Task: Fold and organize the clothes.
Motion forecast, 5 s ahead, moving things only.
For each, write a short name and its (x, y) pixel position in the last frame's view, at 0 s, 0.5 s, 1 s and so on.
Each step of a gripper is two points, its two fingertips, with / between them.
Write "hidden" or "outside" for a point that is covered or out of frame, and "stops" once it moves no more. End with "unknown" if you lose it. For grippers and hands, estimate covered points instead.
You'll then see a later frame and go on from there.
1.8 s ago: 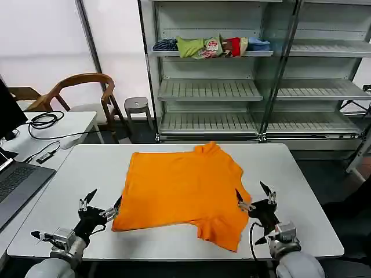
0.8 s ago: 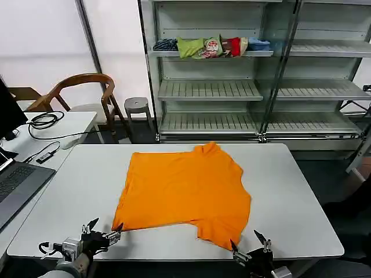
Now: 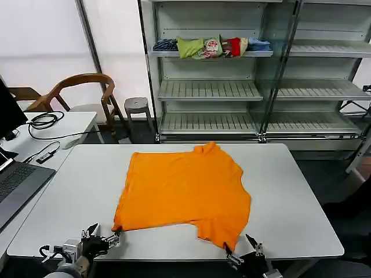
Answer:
orange T-shirt: (186, 192) (186, 192) (185, 191) (185, 184) (185, 182) (184, 179) stops
robot's left gripper: (111, 226)/(112, 226) (115, 227)/(116, 227) (116, 218)/(116, 218) (118, 199)/(119, 199) (122, 188)/(123, 188) (125, 186)/(125, 186) (116, 186)/(133, 187) (113, 183)/(130, 185) (108, 182)/(126, 184) (112, 191)/(130, 194) (113, 192)/(131, 194)
robot's right gripper: (233, 240)/(233, 240) (230, 243)/(230, 243) (230, 232)/(230, 232) (230, 205)/(230, 205) (228, 188)/(228, 188) (225, 182)/(225, 182) (225, 180)/(225, 180) (221, 179)/(238, 173) (230, 180)/(248, 175) (232, 194)/(250, 189) (232, 196)/(250, 192)

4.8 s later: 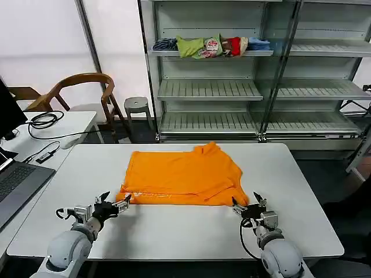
orange T-shirt: (184, 177) (184, 177) (184, 177) (185, 178) (184, 182) (182, 188) (181, 197) (180, 202) (180, 204) stops
robot's left gripper: (112, 192)/(130, 194) (115, 195)/(129, 196) (124, 197)/(124, 197) (126, 199)/(126, 199) (123, 202)/(124, 202) (118, 213)/(119, 213) (114, 225)/(115, 225) (111, 231)/(112, 231) (102, 231)/(122, 236) (97, 227)/(117, 232) (95, 203)/(115, 208)
robot's right gripper: (232, 195)/(251, 191) (232, 197)/(249, 194) (239, 198)/(239, 198) (239, 198)/(239, 198) (240, 200)/(240, 200) (237, 211)/(237, 211) (239, 223)/(239, 223) (240, 229)/(240, 229) (231, 237)/(252, 229) (241, 235)/(262, 227) (244, 204)/(266, 199)

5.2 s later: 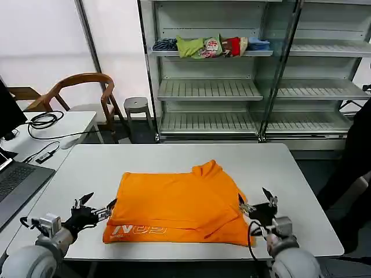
robot's left gripper: (96, 192)/(116, 197) (107, 176)/(125, 179) (114, 171)/(131, 174) (116, 171)/(132, 174) (118, 172)/(133, 175) (126, 174)/(126, 174) (129, 174)/(129, 174) (128, 173)/(129, 173) (126, 173)/(127, 173) (124, 181)/(124, 181) (122, 188)/(122, 188)
robot's right gripper: (237, 189)/(258, 184) (219, 163)/(238, 158) (214, 155)/(231, 151) (207, 160)/(222, 157) (204, 160)/(219, 158) (211, 160)/(211, 160) (211, 161)/(211, 161) (210, 161)/(210, 161) (213, 161)/(213, 161) (216, 163)/(216, 163) (219, 172)/(219, 172)

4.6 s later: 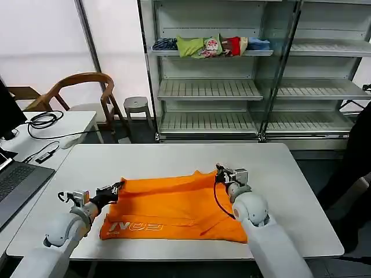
orange T-shirt: (177, 207) (177, 211) (177, 215) (177, 216) (177, 216) (177, 216) (177, 216) (177, 216) (177, 216) (177, 216) (174, 215)
robot's left gripper: (123, 182)/(124, 182) (122, 189)/(122, 189) (122, 195)/(123, 195) (120, 198)/(121, 198) (111, 198)/(128, 203) (106, 190)/(125, 194) (104, 201)/(124, 201) (103, 208)/(124, 207) (102, 210)/(122, 208) (115, 213)/(116, 213) (117, 213)/(118, 213)
robot's right gripper: (216, 164)/(216, 164) (219, 174)/(219, 174) (220, 183)/(220, 183) (221, 186)/(221, 186) (211, 193)/(229, 188) (218, 189)/(237, 184) (228, 188)/(248, 182) (229, 191)/(249, 185) (230, 193)/(250, 187) (229, 194)/(250, 188) (229, 196)/(249, 190)

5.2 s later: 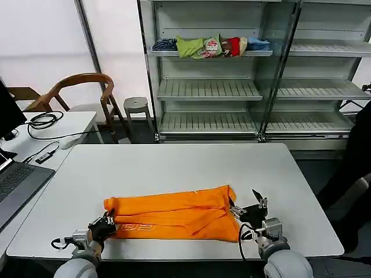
orange T-shirt: (172, 215) (136, 214) (133, 213) (131, 212) (134, 213) (137, 213) (138, 213) (138, 214) (138, 214) (138, 214) (135, 214)
robot's left gripper: (113, 210)/(113, 210) (75, 200)/(76, 200) (51, 187)/(52, 187) (97, 189)/(97, 189) (130, 193)/(130, 193) (147, 192)/(147, 192) (148, 189)/(168, 192) (123, 175)/(144, 179) (104, 195)/(124, 196) (102, 205)/(121, 205) (114, 208)/(114, 208)
robot's right gripper: (229, 195)/(249, 188) (226, 190)/(247, 184) (228, 189)/(248, 183) (232, 190)/(253, 184) (236, 189)/(256, 183) (236, 188)/(257, 182) (235, 185)/(256, 179) stops

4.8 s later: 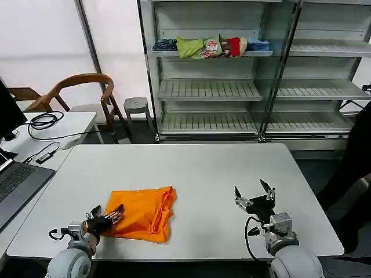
orange T-shirt: (138, 214) (130, 213) (122, 213) (96, 210) (72, 205) (117, 207) (151, 202) (114, 199) (77, 197) (108, 205) (138, 205)
robot's left gripper: (105, 207)/(120, 206) (116, 209)/(117, 209) (113, 205)/(114, 205) (75, 196)/(76, 196) (45, 182)/(46, 182) (123, 195)/(124, 195) (158, 183)/(158, 184) (112, 175)/(112, 176) (67, 167)/(68, 167) (125, 193)/(125, 193) (148, 184)/(167, 192)
robot's right gripper: (235, 185)/(256, 178) (234, 184)/(256, 177) (233, 184)/(254, 177) (229, 180)/(250, 173) (231, 178)/(252, 172) (239, 183)/(261, 177) (241, 183)/(263, 177) (238, 181)/(260, 175) (239, 182)/(260, 176) (243, 185)/(264, 179) (243, 183)/(265, 177)

